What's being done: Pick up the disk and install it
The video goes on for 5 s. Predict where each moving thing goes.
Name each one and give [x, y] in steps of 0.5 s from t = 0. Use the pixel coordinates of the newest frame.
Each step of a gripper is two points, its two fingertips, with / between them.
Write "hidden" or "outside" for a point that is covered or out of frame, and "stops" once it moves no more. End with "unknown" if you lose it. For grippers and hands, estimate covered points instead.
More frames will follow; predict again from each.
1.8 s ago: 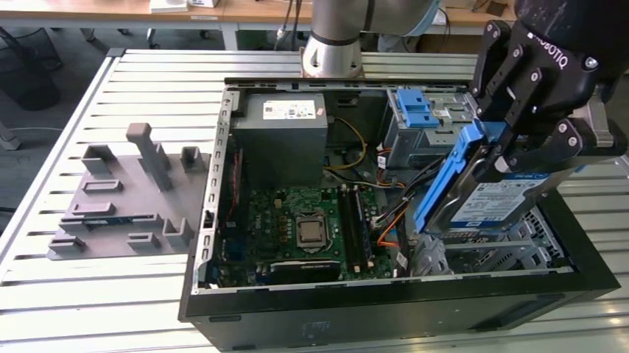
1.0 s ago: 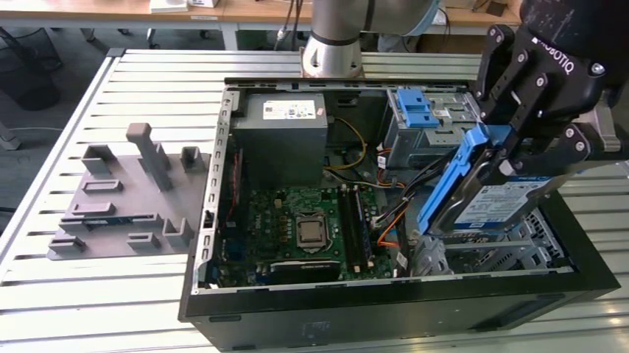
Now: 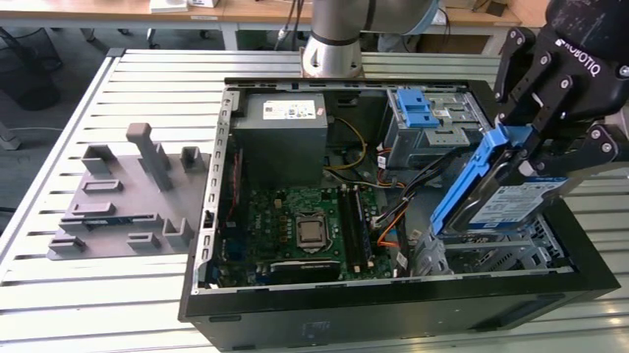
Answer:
gripper: [494, 155]/[506, 179] [498, 156]/[511, 179] [500, 158]/[512, 181] [501, 159]/[513, 182] [502, 160]/[515, 183] [503, 161]/[515, 184] [501, 162]/[513, 185] [500, 163]/[513, 186] [500, 165]/[513, 188] stops

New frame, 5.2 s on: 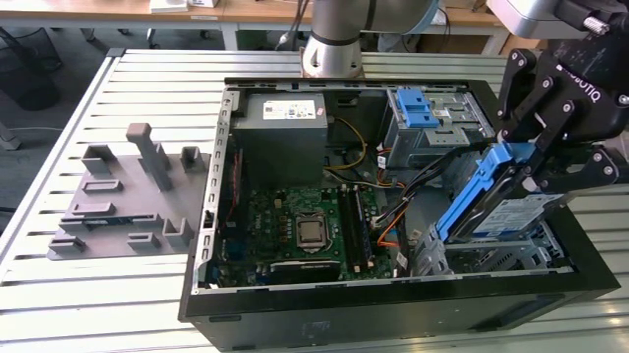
hard disk in blue caddy: [516, 198] [514, 201] [511, 203] [508, 206] [505, 210] [503, 213] [501, 215] [500, 216] stops
gripper: [498, 169]/[511, 192] [496, 171]/[508, 195] [494, 174]/[506, 197] [491, 177]/[503, 201] [489, 181]/[501, 204] [487, 184]/[498, 207] [485, 186]/[497, 209] [484, 187]/[495, 210] stops

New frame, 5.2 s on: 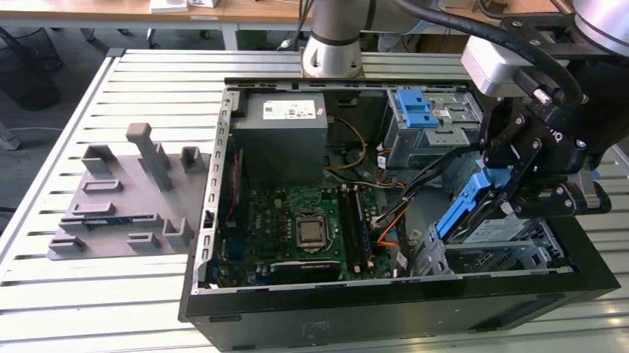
hard disk in blue caddy: [497, 219] [497, 220] [496, 221] [495, 222] [494, 223] [493, 224] [492, 225] [491, 226] [490, 227] [488, 229] [486, 231]
gripper: [482, 191]/[493, 213] [481, 192]/[492, 214] [480, 193]/[491, 216] [480, 195]/[490, 217] [479, 195]/[490, 218] [478, 196]/[489, 219] [478, 197]/[488, 220] [477, 199]/[487, 221] [475, 201]/[485, 223] stops

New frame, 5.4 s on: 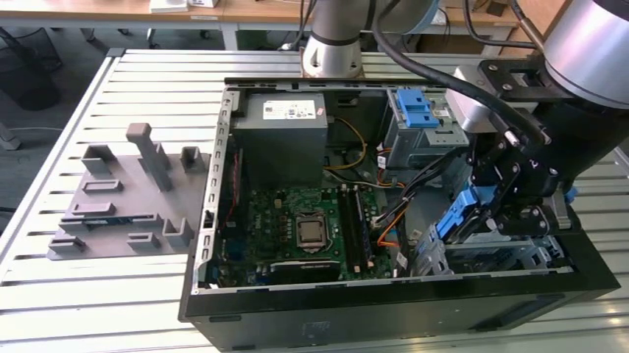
hard disk in blue caddy: [485, 232] [483, 234] [482, 235] [481, 237] [479, 238] [479, 239] [478, 240] [477, 241] [470, 248] [458, 259] [458, 259]
gripper: [471, 206]/[481, 228] [470, 208]/[479, 230] [468, 210]/[478, 232] [467, 211]/[477, 233] [466, 213]/[476, 234] [465, 214]/[474, 235] stops

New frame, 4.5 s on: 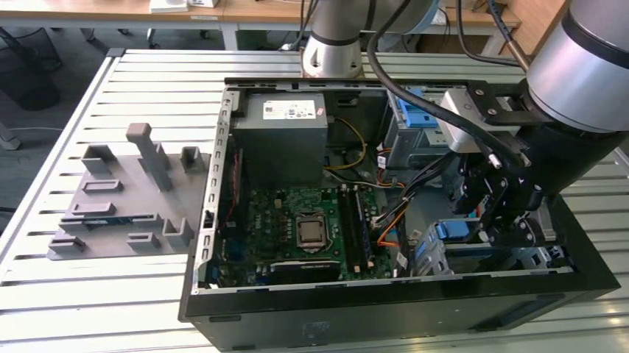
gripper: [463, 213]/[474, 240] [463, 214]/[474, 239] [466, 221]/[470, 232] [466, 225]/[468, 231] [466, 229]/[466, 230] stops

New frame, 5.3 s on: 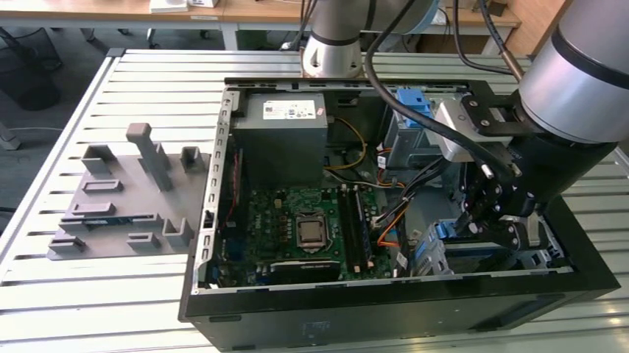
gripper: [465, 230]/[465, 231] [465, 230]/[465, 231] [468, 230]/[468, 231] [479, 230]/[479, 230] [496, 229]/[497, 229] [503, 227]/[503, 227] [507, 220]/[507, 221] [509, 214]/[509, 214] [512, 208]/[512, 208] [514, 202]/[514, 203] [517, 194]/[517, 194]

